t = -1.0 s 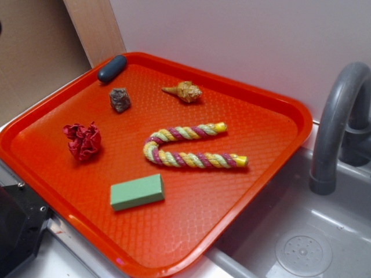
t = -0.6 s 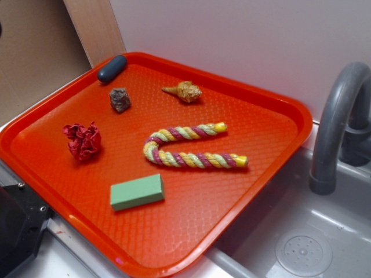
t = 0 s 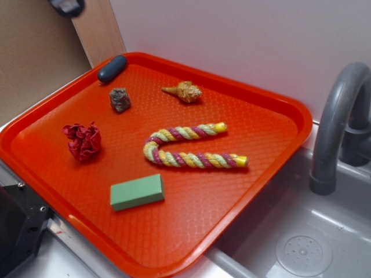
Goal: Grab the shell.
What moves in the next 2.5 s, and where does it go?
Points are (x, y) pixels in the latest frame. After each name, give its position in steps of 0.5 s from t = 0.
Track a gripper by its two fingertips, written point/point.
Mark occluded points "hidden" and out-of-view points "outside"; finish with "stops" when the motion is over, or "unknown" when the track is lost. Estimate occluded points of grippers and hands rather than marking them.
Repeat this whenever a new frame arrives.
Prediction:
tan spiral seashell: (184, 92) (184, 92) (184, 92) (184, 92) (185, 90) (168, 69)
robot's right gripper: outside outside/(116, 14) (174, 31)/(158, 61) (198, 75)/(184, 101) (198, 81)/(188, 102) (178, 62)/(175, 85)

